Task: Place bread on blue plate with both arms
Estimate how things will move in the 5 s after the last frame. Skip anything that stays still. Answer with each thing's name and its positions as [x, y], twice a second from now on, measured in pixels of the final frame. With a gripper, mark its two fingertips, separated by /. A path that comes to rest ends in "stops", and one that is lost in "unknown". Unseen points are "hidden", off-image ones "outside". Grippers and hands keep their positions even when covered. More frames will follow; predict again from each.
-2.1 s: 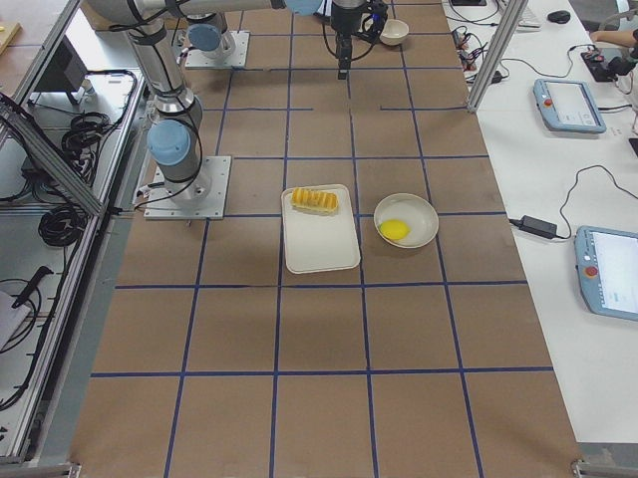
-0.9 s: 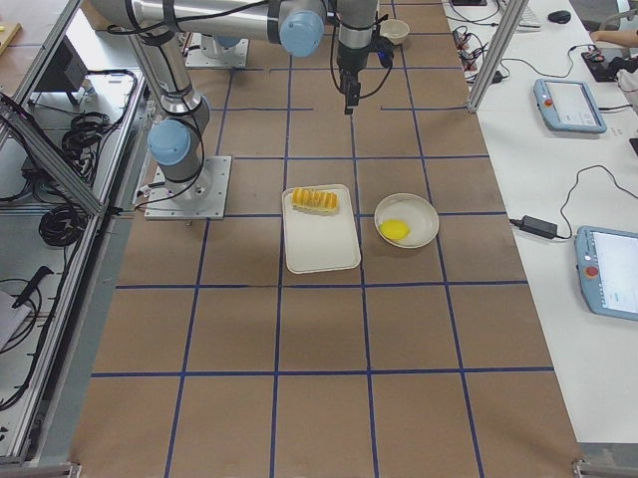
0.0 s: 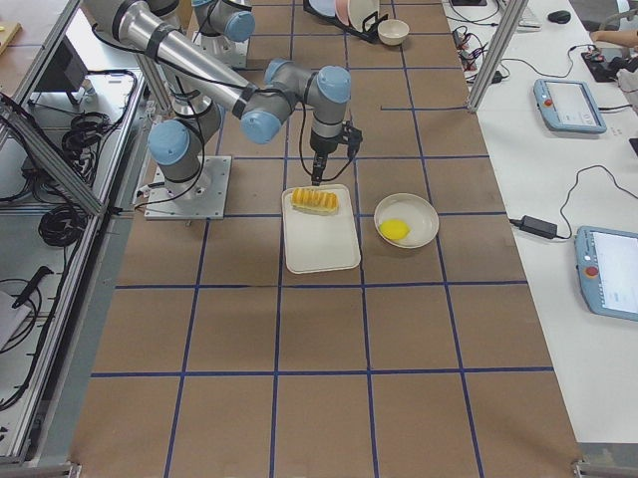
ridged yellow bread: [315, 200] [315, 200] [315, 200] [315, 200] [315, 201] [316, 200] [317, 194] [318, 176] [324, 150] [334, 118] [341, 94]
blue plate: [323, 2] [323, 2] [323, 2] hidden hidden hidden hidden [352, 47] [351, 61] [350, 87] [349, 106]
robot's left gripper: outside outside outside outside outside outside outside [351, 18]/[352, 18] [357, 48]/[358, 49] [357, 47]/[361, 53] [354, 13]/[354, 20]
robot's right gripper: [321, 162]/[316, 184] [315, 177]/[310, 198] [319, 185]/[313, 206] [316, 188]/[310, 207] [321, 197]/[316, 215] [322, 203]/[320, 214] [323, 201]/[322, 206] [321, 185]/[321, 190] [340, 149]/[341, 154] [355, 112]/[356, 115] [346, 98]/[346, 101]

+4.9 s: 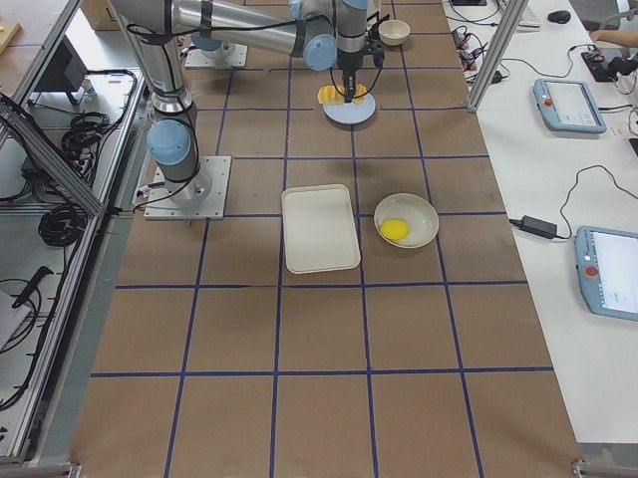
robot's left gripper: [358, 24]/[359, 31] outside outside outside outside outside outside stops
robot's right gripper: [348, 100]/[349, 103] [344, 98]/[345, 100] [341, 101]/[343, 103] [343, 103]/[344, 105] [343, 103]/[345, 106] [341, 94]/[348, 108] [348, 78]/[357, 93] [373, 60]/[383, 75] [388, 61]/[394, 79] [372, 62]/[377, 81] [326, 68]/[328, 88]

